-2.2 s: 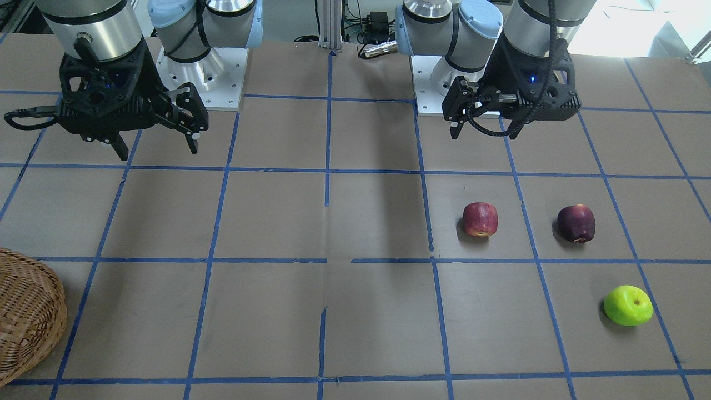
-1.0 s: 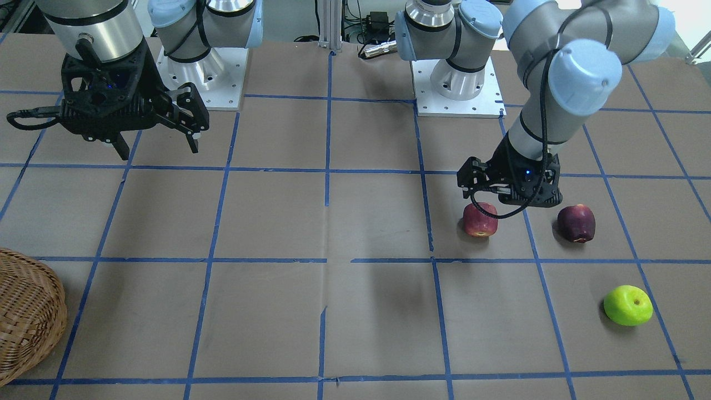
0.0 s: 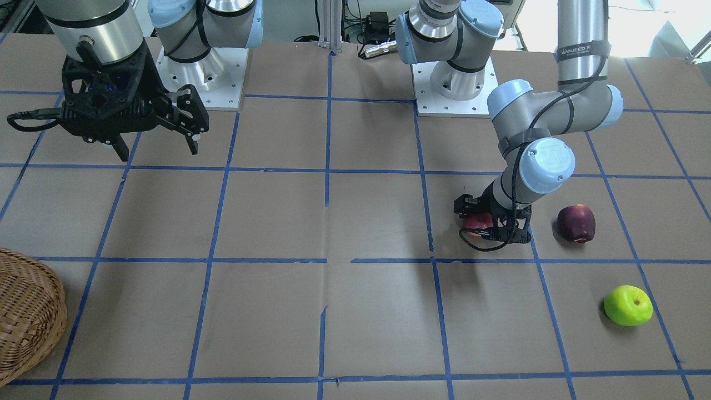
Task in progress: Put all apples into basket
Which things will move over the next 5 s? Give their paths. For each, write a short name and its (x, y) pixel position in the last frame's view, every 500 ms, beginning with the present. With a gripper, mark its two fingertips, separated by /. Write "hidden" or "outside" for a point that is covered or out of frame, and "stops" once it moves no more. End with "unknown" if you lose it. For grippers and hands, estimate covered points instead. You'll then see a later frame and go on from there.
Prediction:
red apple: (480, 220) (479, 224) (409, 232) (332, 241) (320, 249) (319, 250) (319, 250) (318, 251) (317, 253) (279, 259) (128, 277)
robot's left gripper: (499, 218)/(462, 215) (493, 223)/(462, 220) (449, 235)/(417, 235) (356, 241)/(323, 241) (341, 250)/(301, 251) (403, 245)/(361, 250) (527, 227)/(482, 229) (599, 226)/(556, 221) (599, 231)/(560, 227) (590, 221)/(554, 218) (586, 224)/(552, 220)
robot's right gripper: (192, 154)/(129, 160) (192, 155)/(129, 161) (192, 155)/(129, 161) (192, 154)/(129, 161) (195, 154)/(133, 161) (208, 163)/(150, 169) (292, 213)/(243, 220) (329, 241)/(285, 246) (338, 256)/(298, 260) (325, 256)/(292, 259) (198, 273)/(157, 275)

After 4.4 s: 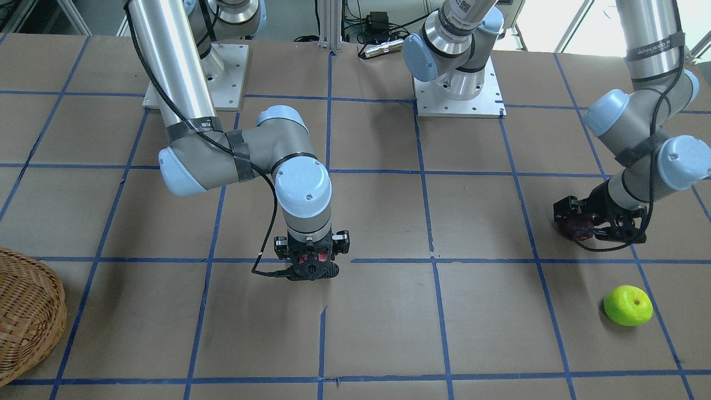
red apple: (315, 254) (164, 272) (24, 289) (15, 296) (6, 303) (0, 319) (1, 353) stops
dark purple apple: (575, 223) (575, 225) (568, 227) (496, 236) (423, 244) (365, 252) (335, 258) stops
robot's left gripper: (592, 222)/(556, 219) (586, 223)/(551, 219) (581, 229)/(550, 226) (517, 249)/(484, 252) (398, 248)/(366, 253) (353, 242)/(321, 246) (349, 251)/(314, 257) (385, 257)/(347, 265) (483, 258)/(444, 265) (590, 262)/(550, 265) (659, 296)/(614, 293)
robot's right gripper: (331, 257)/(299, 260) (245, 265)/(206, 267) (40, 296)/outside outside (16, 316)/outside (14, 325)/outside (42, 320)/outside (112, 299)/(58, 306) (266, 268)/(218, 279) (346, 255)/(303, 263) (351, 256)/(312, 262)

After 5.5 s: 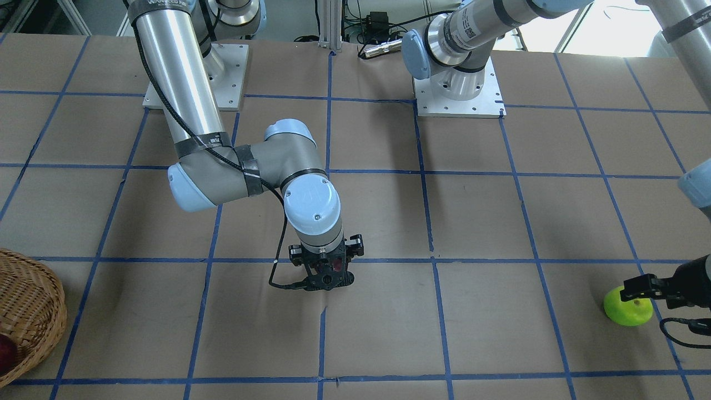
dark purple apple: (331, 259) hidden hidden hidden hidden (1, 299) (4, 295) (7, 292) stops
green apple: (628, 306) (629, 304) (631, 303) (608, 297) (517, 277) (430, 259) (393, 255) (357, 251) (333, 249) stops
robot's left gripper: (665, 304)/(623, 297) (650, 308)/(611, 299) (638, 312)/(601, 303) (640, 301)/(606, 293) (581, 276)/(547, 273) (439, 263)/(403, 266) (351, 252)/(318, 255) (360, 252)/(320, 256) (408, 227)/(361, 231) (447, 163)/(395, 163) (474, 151)/(422, 149)
robot's right gripper: (346, 261)/(312, 267) (244, 295)/(201, 296) (49, 317)/outside outside outside outside (2, 312)/outside (104, 304)/(43, 315) (224, 281)/(171, 286) (333, 260)/(286, 261) (359, 253)/(317, 254)

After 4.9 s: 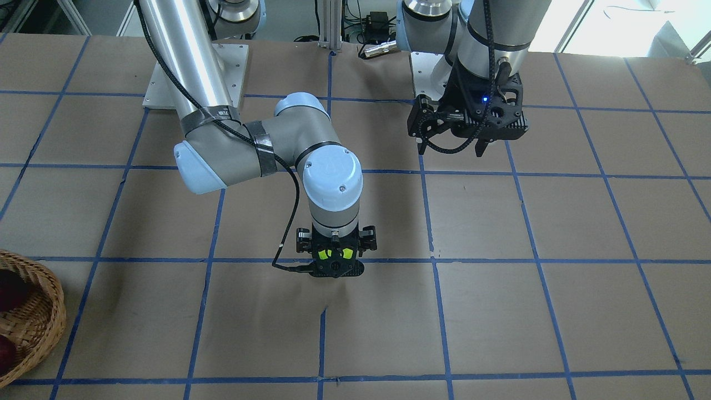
robot's left gripper: (474, 154)/(422, 152) (477, 135)/(426, 134) (477, 133)/(426, 133) (477, 136)/(426, 135) stops
robot's right gripper: (358, 252)/(316, 254) (354, 247)/(315, 249) (346, 254)/(308, 256) (177, 286)/(129, 291) outside outside outside (42, 252)/outside (203, 165)/(143, 171) (214, 176)/(155, 182) (212, 193)/(154, 198)

